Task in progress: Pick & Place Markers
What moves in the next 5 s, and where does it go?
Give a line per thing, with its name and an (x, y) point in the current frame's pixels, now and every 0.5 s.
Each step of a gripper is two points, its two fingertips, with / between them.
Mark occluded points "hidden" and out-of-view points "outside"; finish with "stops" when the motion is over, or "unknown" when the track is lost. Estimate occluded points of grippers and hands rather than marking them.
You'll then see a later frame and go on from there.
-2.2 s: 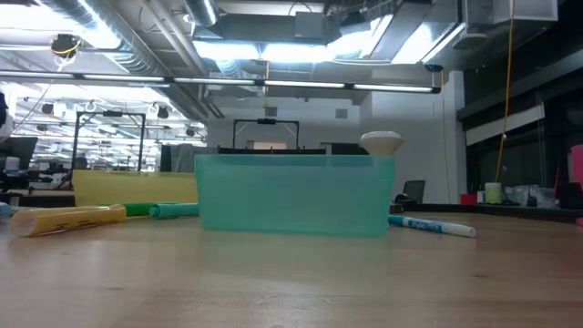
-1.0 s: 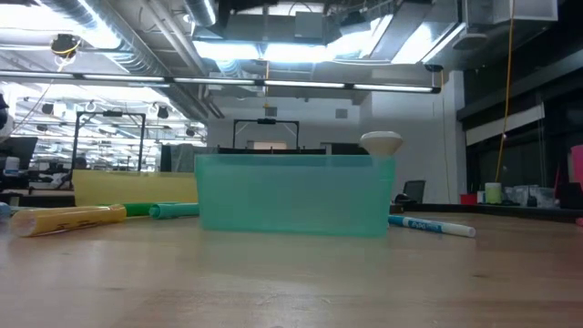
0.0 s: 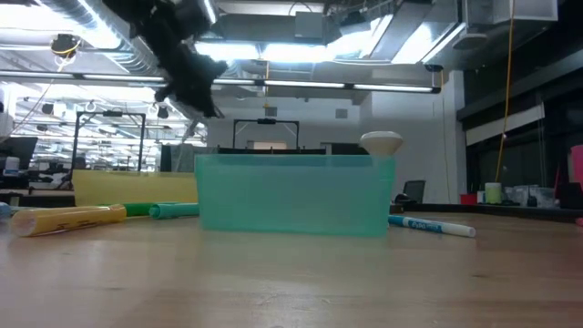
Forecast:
grey-white marker: (191, 129) (184, 158) hidden hidden hidden hidden hidden hidden hidden hidden hidden
robot's left gripper: (208, 120)/(210, 119) (200, 155)/(203, 154) (200, 175)/(203, 174) (199, 172)/(215, 168) (223, 108)/(235, 98) (234, 63)/(244, 46) (257, 23)/outside (260, 13)/outside stops
robot's right gripper: outside outside outside outside outside outside outside/(519, 27) outside/(545, 20) outside outside outside/(577, 133)

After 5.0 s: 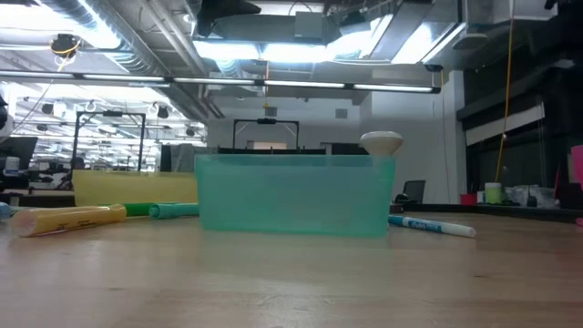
robot's right gripper: outside/(577, 133) outside (574, 145)/outside (569, 160)/outside (562, 164)/outside (539, 158)/outside (576, 200)/outside (554, 217)/outside (572, 227)/outside (573, 238)/outside (577, 239)/outside

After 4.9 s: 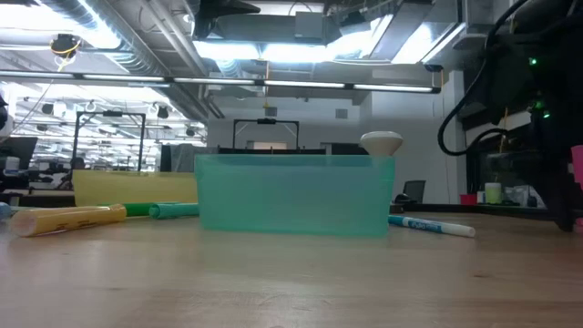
pink and white marker: (581, 222) (567, 224) (544, 223) (542, 222) (542, 222) (545, 221) (549, 221) (533, 221) (513, 221) (492, 220) (471, 219)
robot's right gripper: (575, 239)/outside outside outside outside outside (581, 230)/outside (576, 224)/(577, 224) (557, 215)/(557, 215) (505, 185)/(515, 186) (474, 185)/(512, 187) (436, 184)/(476, 189)

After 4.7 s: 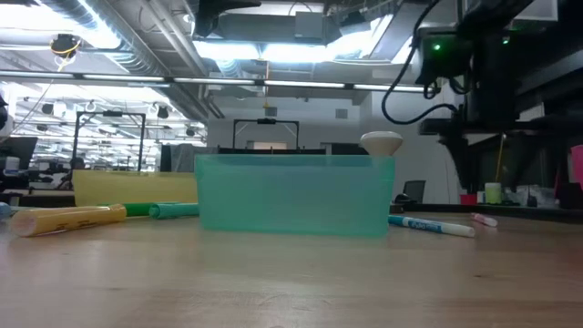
pink and white marker: (484, 220) (462, 219) (441, 218) (437, 218) (446, 218) (451, 218) (453, 219) (454, 219) (448, 214) (439, 208) (394, 163)
robot's left gripper: (261, 4)/outside (261, 4)/outside (261, 4)/outside (261, 3)/outside outside outside stops
robot's right gripper: (462, 185)/(507, 188) (438, 193)/(476, 196) (426, 218)/(464, 221) (431, 224)/(469, 227) (443, 226)/(464, 227) (451, 226)/(456, 227) (452, 227)/(457, 227) (453, 227)/(458, 227) (453, 227)/(458, 227) (427, 204)/(431, 204) (381, 164)/(385, 165)

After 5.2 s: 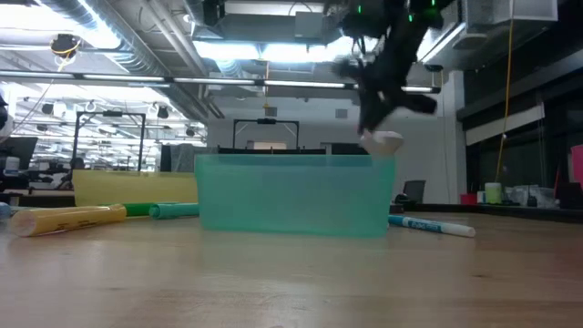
robot's left gripper: outside outside outside outside outside outside outside outside outside outside (266, 51)/(267, 49)
robot's right gripper: (359, 128)/(363, 129) (320, 21)/(323, 24) outside outside outside outside outside outside outside outside outside

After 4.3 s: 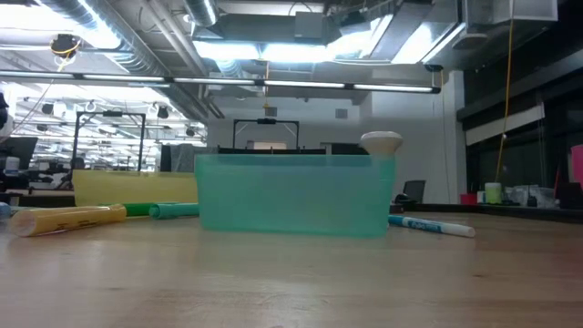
pink and white marker: hidden hidden hidden (194, 126) (180, 160) hidden hidden hidden hidden hidden hidden
robot's left gripper: outside (283, 6)/(284, 3) (225, 99)/(227, 98) (192, 141)/(194, 140) (182, 174)/(184, 173) (174, 185)/(177, 184) (171, 185)/(182, 184) (191, 156)/(202, 151) (203, 88)/(212, 77) (204, 58)/(212, 43) (254, 6)/outside

